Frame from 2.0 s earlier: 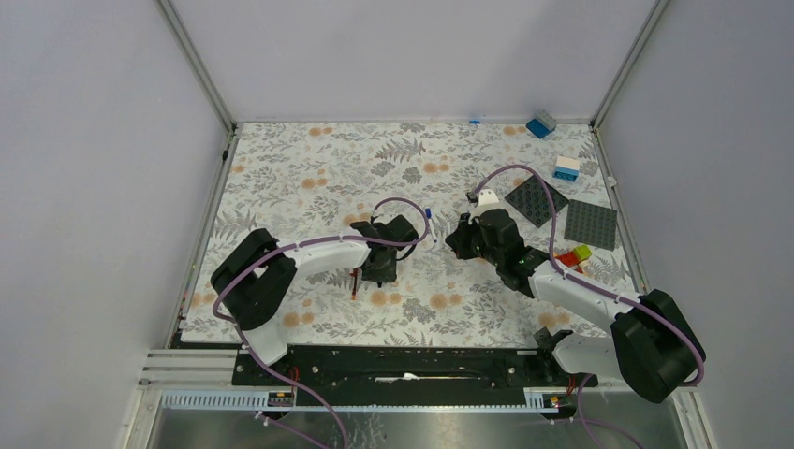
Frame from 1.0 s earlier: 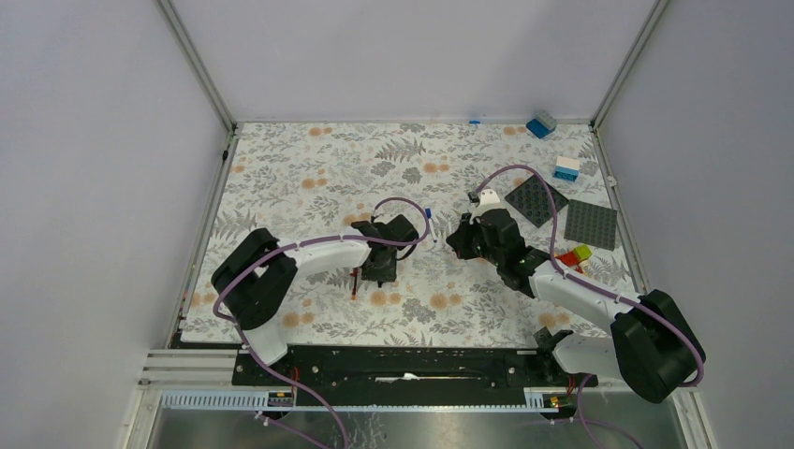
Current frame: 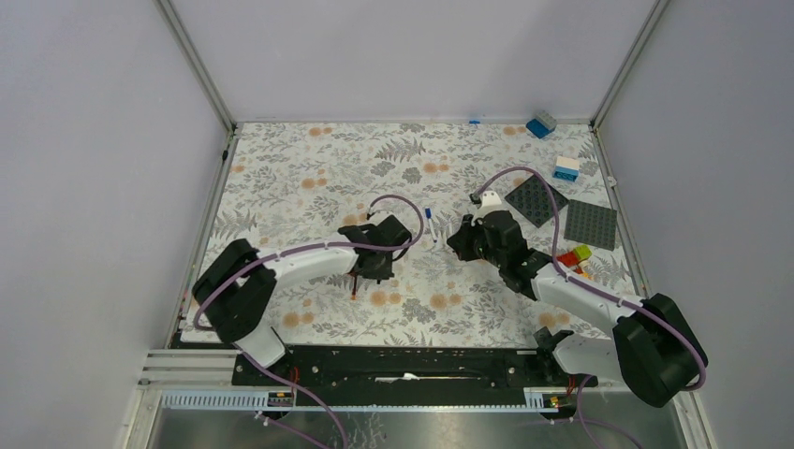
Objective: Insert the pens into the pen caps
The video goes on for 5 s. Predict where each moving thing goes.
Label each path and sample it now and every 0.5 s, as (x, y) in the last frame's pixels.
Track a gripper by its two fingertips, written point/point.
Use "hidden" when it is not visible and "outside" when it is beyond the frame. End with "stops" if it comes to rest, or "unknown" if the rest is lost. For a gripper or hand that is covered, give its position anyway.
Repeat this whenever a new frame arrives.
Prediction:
black pen cap: (378, 280) hidden hidden (394, 224) stops
white marker with black tip: (449, 234) (453, 232) (450, 231) (430, 237) (412, 243) (407, 246) (407, 248) (407, 247) (407, 246) stops
robot's left gripper: (379, 274)/(382, 274) (374, 245)/(377, 244) (371, 228)/(373, 228) (393, 215)/(394, 215) stops
robot's right gripper: (451, 240)/(451, 240) (454, 238)/(454, 238) (450, 234)/(450, 234) (428, 243)/(428, 243) (409, 250)/(409, 250) (406, 257)/(406, 257) (406, 257)/(406, 257) (406, 256)/(406, 256) (406, 254)/(406, 254) (404, 251)/(404, 251) (402, 247)/(402, 247)

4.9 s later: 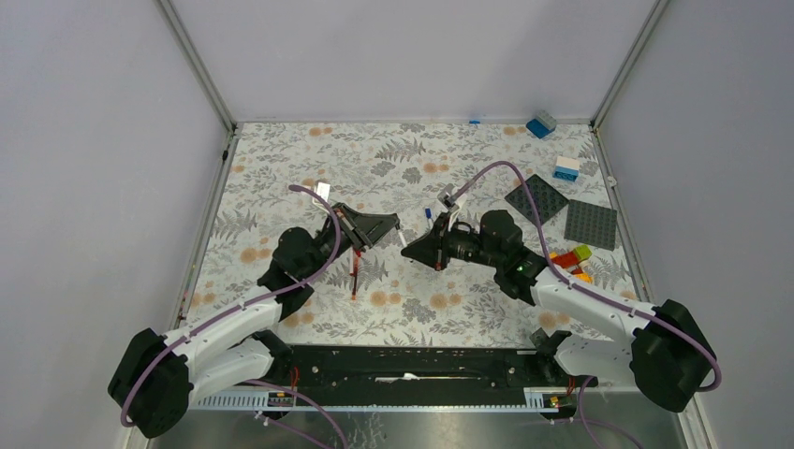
black pen cap: (398, 224) (393, 220) (390, 217) (391, 219) (391, 214) (391, 216) (392, 218) (403, 216) (417, 218) (406, 220) (398, 222)
white marker with black tip: (403, 242) (400, 237) (398, 232) (399, 234) (399, 231) (398, 232) (400, 234) (411, 235) (423, 237) (412, 236) (403, 237)
robot's left gripper: (397, 217)/(398, 217) (391, 215)/(393, 215) (388, 212)/(390, 211) (390, 215)/(391, 214) (391, 209)/(392, 209) (390, 208)/(391, 207) (389, 215)/(391, 215) (389, 240)/(401, 237) (340, 229)/(372, 226) (290, 244)/(327, 240) (282, 251)/(319, 245)
robot's right gripper: (403, 249)/(403, 249) (399, 243)/(399, 243) (398, 236)/(398, 236) (399, 238)/(399, 238) (396, 236)/(396, 236) (396, 233)/(396, 233) (398, 239)/(398, 239) (407, 238)/(407, 238) (428, 243)/(428, 243) (417, 237)/(417, 237) (406, 244)/(406, 244)

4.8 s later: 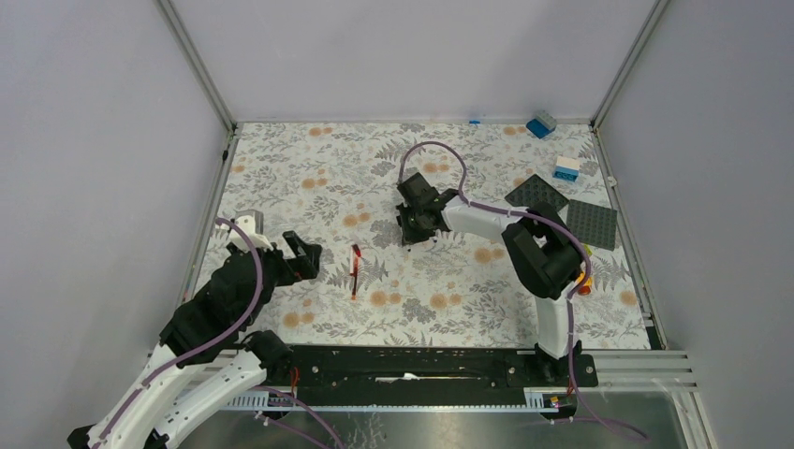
red pen: (355, 278) (355, 278) (355, 278) (355, 278) (355, 278) (355, 278) (359, 278) (379, 266) (398, 245) (402, 231) (404, 227)
robot's left gripper: (282, 251)/(319, 245) (282, 250)/(319, 245) (298, 251)/(336, 249) (326, 265)/(358, 264) (343, 278)/(363, 277) (350, 282)/(361, 282) (358, 283)/(359, 283) (377, 278)/(378, 278) (400, 252)/(401, 252) (403, 238)/(404, 238) (405, 233)/(406, 232)
robot's right gripper: (406, 243)/(406, 243) (401, 244)/(410, 243) (407, 235)/(428, 230) (432, 246)/(461, 240) (433, 244)/(462, 238) (433, 247)/(461, 240) (435, 248)/(462, 241) (437, 245)/(465, 239) (420, 252)/(440, 247) (409, 251)/(419, 246) (407, 252)/(412, 249)

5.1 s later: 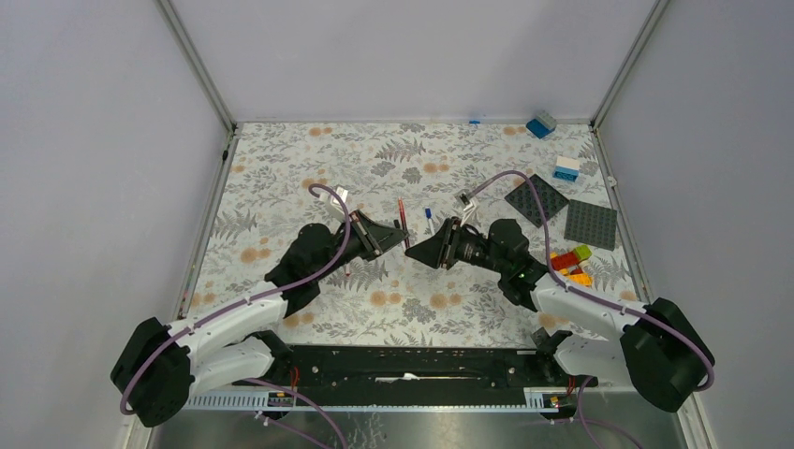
red pen: (404, 226) (403, 227) (401, 231) (399, 236) (398, 238) (396, 239) (397, 239) (399, 237) (405, 235) (434, 231) (443, 234)
robot's left gripper: (406, 232)/(407, 232) (407, 233)/(408, 233) (398, 235)/(408, 232) (395, 225)/(402, 223) (399, 223)/(400, 223) (397, 227)/(398, 227) (398, 225)/(399, 224) (398, 224)/(399, 224) (394, 229)/(399, 227) (369, 244)/(381, 239) (354, 242)/(367, 236)
robot's right gripper: (406, 251)/(410, 249) (405, 248)/(405, 248) (403, 253)/(403, 253) (404, 260)/(404, 260) (398, 265)/(406, 257) (394, 254)/(400, 249) (393, 252)/(397, 249) (393, 249)/(395, 248) (402, 242)/(402, 242) (435, 239)/(435, 239) (443, 242)/(443, 242)

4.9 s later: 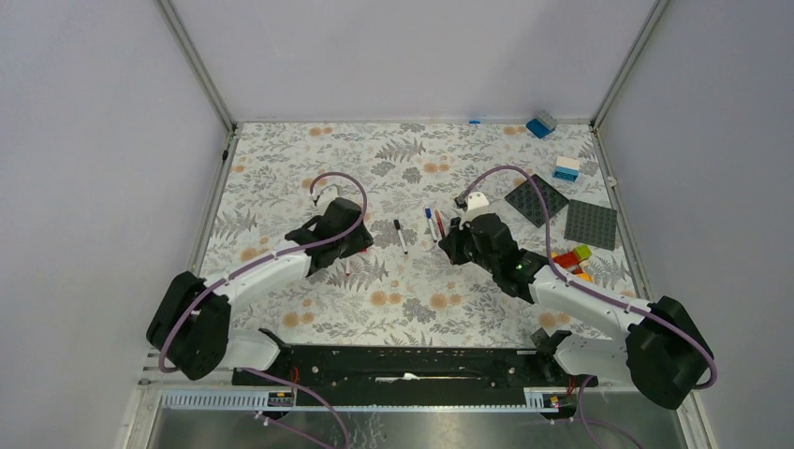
robot's left gripper: (356, 243)/(369, 237) (348, 240)/(362, 234) (351, 241)/(363, 236) (358, 235)/(360, 234) (383, 246)/(385, 246) (388, 267)/(394, 266) (384, 264)/(399, 262) (385, 265)/(396, 264) stops

